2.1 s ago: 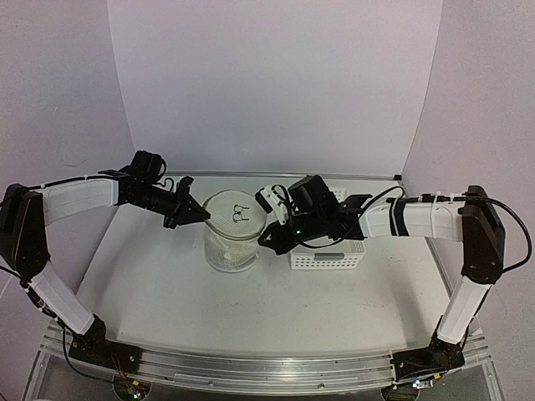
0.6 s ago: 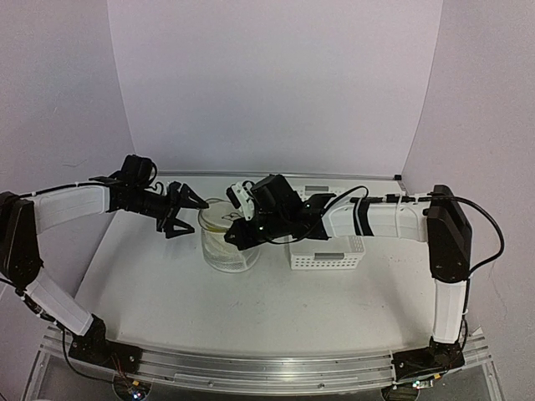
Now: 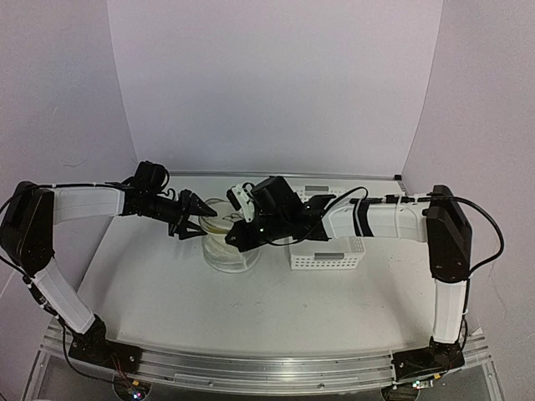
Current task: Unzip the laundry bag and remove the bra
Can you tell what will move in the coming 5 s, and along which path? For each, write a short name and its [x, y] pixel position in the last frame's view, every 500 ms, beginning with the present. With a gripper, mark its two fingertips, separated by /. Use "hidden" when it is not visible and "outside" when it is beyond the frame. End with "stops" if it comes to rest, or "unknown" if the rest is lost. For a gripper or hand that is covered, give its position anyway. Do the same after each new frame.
robot's left gripper: [208, 231]/[216, 215] [214, 222]/[214, 222] [216, 224]/[216, 223] [214, 226]/[214, 226] [213, 237]/[214, 234] [204, 239]/[213, 228] [184, 220]/[199, 209] [181, 220]/[196, 210] [181, 220]/[196, 210] [181, 221]/[196, 210] [183, 214]/[198, 203]
robot's right gripper: [228, 241]/[229, 241] [235, 249]/[236, 248] [246, 249]/[247, 249] [246, 251]/[262, 244] [266, 236]/[293, 222] [267, 210]/[294, 199] [247, 206]/[270, 204] [244, 218]/[261, 220] [246, 222]/[251, 223] [252, 224]/[252, 224] [247, 202]/[247, 202]

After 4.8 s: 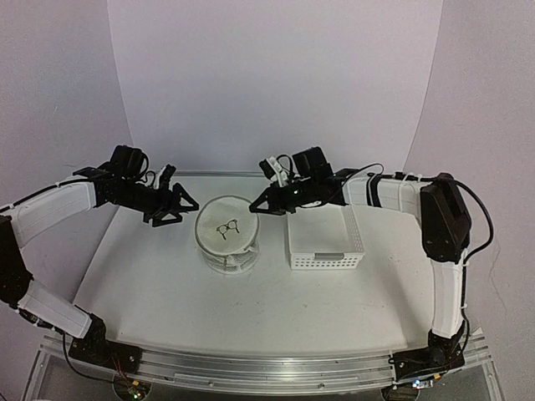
white mesh laundry bag with round lid: [227, 234] [225, 234] [224, 237] [224, 240] [228, 248] [232, 258] [236, 265] [236, 265] [235, 265] [235, 266] [240, 267]
robot's left gripper: [182, 218]/[198, 207] [185, 202]/[199, 190] [190, 195]/[201, 183] [198, 205]/[205, 194] [199, 212]/[207, 200] [196, 205]/[206, 194] [179, 199]/[195, 191] [183, 204]/[201, 198] [193, 217]/[209, 215] [203, 224]/[203, 224] [205, 226]/[205, 225]
robot's right gripper: [251, 210]/[251, 210] [248, 211]/[248, 211] [247, 221]/[247, 221] [242, 238]/[242, 237] [254, 249]/[254, 235] [272, 242]/[276, 221] [245, 213]/[255, 201] [225, 217]/[237, 213] [230, 227]/[243, 225] [234, 235]/[247, 233] [212, 219]/[223, 220]

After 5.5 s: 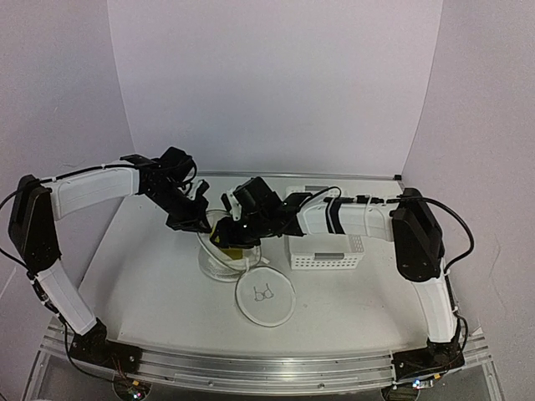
white mesh laundry bag with round lid: [247, 267] [247, 271] [246, 273] [250, 273] [254, 274] [254, 272] [253, 263] [257, 267] stops
yellow bra with black straps: [228, 243] [228, 246] [228, 249] [234, 248] [238, 248] [240, 242] [242, 232] [251, 223] [269, 196] [291, 184] [298, 199]
robot's left gripper: [209, 231]/[209, 231] [210, 233]/[210, 233] [211, 233]/[211, 233] [215, 233]/[215, 233] [211, 241]/[211, 241] [209, 243]/[209, 243] [211, 247]/[211, 247] stops
robot's right gripper: [212, 242]/[225, 243] [207, 245]/[228, 245] [206, 251]/[229, 250] [221, 247]/[225, 247] [235, 247]/[236, 247] [240, 235]/[241, 235] [240, 215]/[240, 215] [245, 194]/[246, 194] [286, 136]/[287, 136] [331, 108]/[331, 109] [335, 139]/[336, 139]

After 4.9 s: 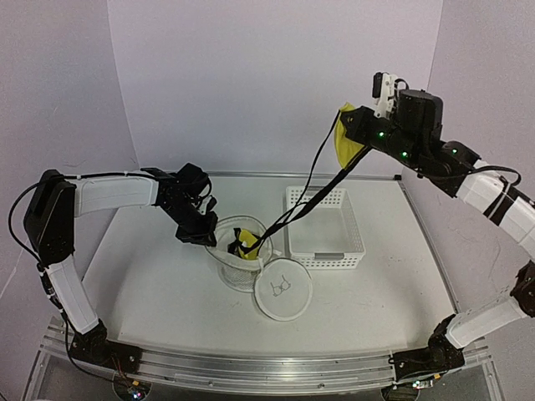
yellow bra with black straps: [301, 185] [291, 226] [281, 233] [282, 235] [283, 235] [283, 235] [283, 236] [283, 236] [283, 235] [287, 226] [310, 212]
robot's right gripper: [344, 117]/[345, 117] [321, 194]/[322, 194] [315, 207]/[324, 210] [307, 189]/[321, 193] [247, 212]/[263, 211] [229, 244]/[247, 240] [228, 247]/[244, 243] [229, 249]/[238, 247] [241, 244]/[241, 244] [255, 206]/[255, 206] [306, 173]/[307, 173]

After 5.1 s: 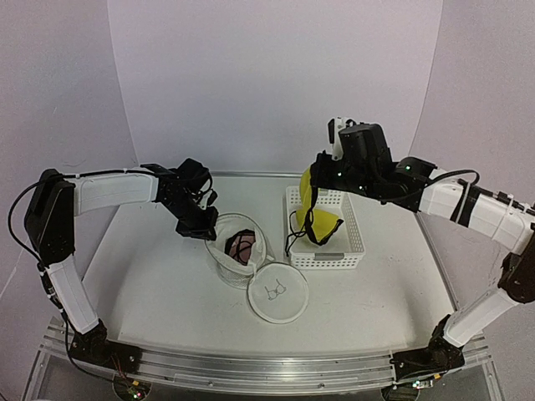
yellow bra with black straps: [313, 211] [319, 214] [318, 223] [315, 221] stops
pink bra with black straps: [240, 249] [240, 249] [239, 249] [239, 249] [239, 249] [239, 249] [239, 249] [238, 250] [237, 251] [235, 255] [233, 259]
robot's left gripper: [214, 239]/[214, 239] [214, 239]/[214, 239] [212, 241]/[212, 241] [211, 242]/[211, 242] [211, 242]/[211, 242] [211, 242]/[211, 242] [212, 242]/[212, 242] [212, 241]/[212, 241] [210, 246]/[210, 246] [207, 261]/[207, 261] [207, 269]/[207, 269]
robot's right gripper: [313, 169]/[313, 169] [336, 168]/[336, 168] [319, 210]/[326, 212] [312, 183]/[331, 189] [279, 182]/[296, 185] [236, 219]/[250, 216] [226, 245]/[238, 241] [233, 238]/[255, 228] [226, 246]/[250, 237] [220, 255]/[243, 246] [222, 263]/[245, 252]

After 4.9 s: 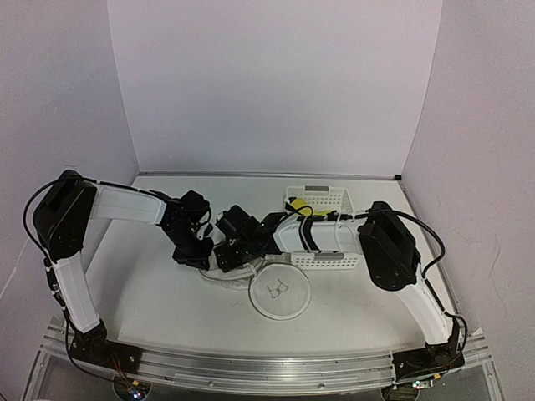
pink bra with black straps: [233, 259] [235, 262] [237, 263] [240, 260] [241, 256] [232, 253] [238, 243] [247, 218] [262, 207] [304, 192] [339, 178]
robot's right gripper: [222, 261]/[244, 251] [226, 265]/[245, 254] [237, 260]/[237, 260] [240, 257]/[240, 257] [243, 250]/[243, 249] [230, 247]/[230, 247] [237, 235]/[237, 235] [247, 198]/[247, 198] [267, 176]/[267, 177] [288, 137]/[288, 137] [311, 146]/[312, 146]

